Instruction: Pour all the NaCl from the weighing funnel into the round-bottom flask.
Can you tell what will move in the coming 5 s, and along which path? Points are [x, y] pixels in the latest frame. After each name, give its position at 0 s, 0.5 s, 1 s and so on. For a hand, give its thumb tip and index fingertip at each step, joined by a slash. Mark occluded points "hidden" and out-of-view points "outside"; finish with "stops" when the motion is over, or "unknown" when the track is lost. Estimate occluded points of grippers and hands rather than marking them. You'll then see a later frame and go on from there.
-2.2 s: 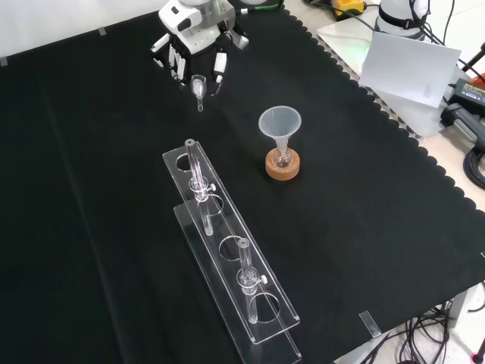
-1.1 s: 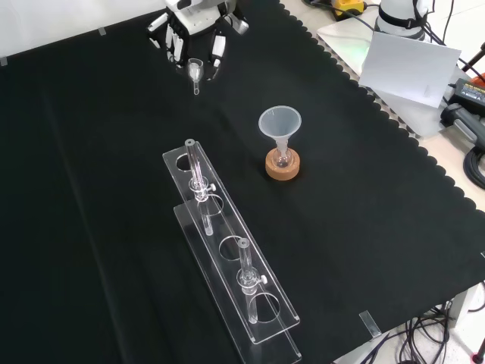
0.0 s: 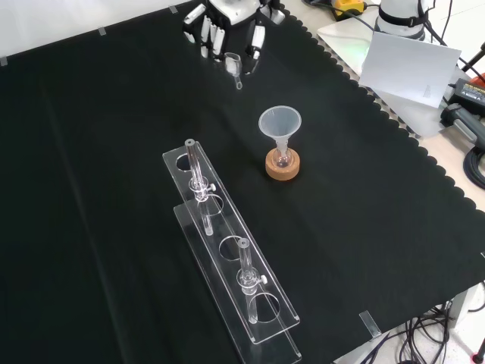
small glass weighing funnel: [234, 68] [252, 75] [261, 80] [265, 84] [267, 87] [268, 89] [268, 90] [266, 89] [266, 89] [267, 91] [269, 94]
five-fingered robot hand: [247, 71]/[221, 67] [264, 77]/[238, 74] [274, 81]/[248, 79] [277, 84]/[251, 84] [278, 86]/[253, 87] [279, 88]/[255, 90] [278, 89]/[255, 92] [276, 88]/[253, 91] [276, 87]/[253, 92] [277, 88]/[254, 93] [278, 90]/[257, 97]

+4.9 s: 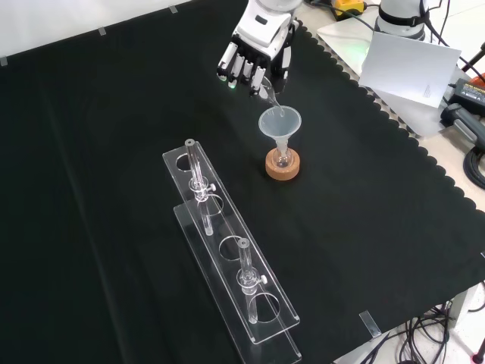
five-fingered robot hand: [278, 90]/[257, 97] [277, 90]/[257, 99] [274, 89]/[254, 98] [274, 88]/[256, 98] [275, 89]/[259, 99] [273, 88]/[257, 98] [268, 86]/[256, 98] [265, 86]/[257, 99] stops

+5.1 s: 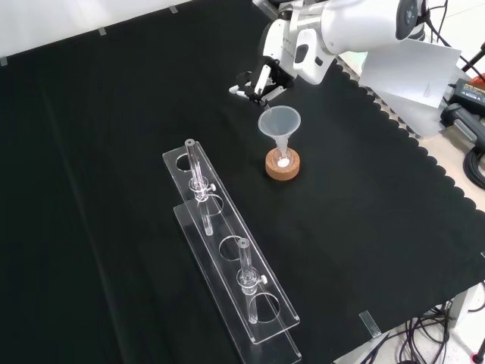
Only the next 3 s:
small glass weighing funnel: [263, 93] [264, 93] [264, 93] [266, 93] [268, 90] [272, 89] [277, 93]
five-fingered robot hand: [263, 86]/[259, 100] [263, 86]/[260, 100] [263, 86]/[261, 101] [264, 87]/[263, 101] [266, 84]/[265, 98] [271, 82]/[268, 95] [277, 86]/[271, 99]

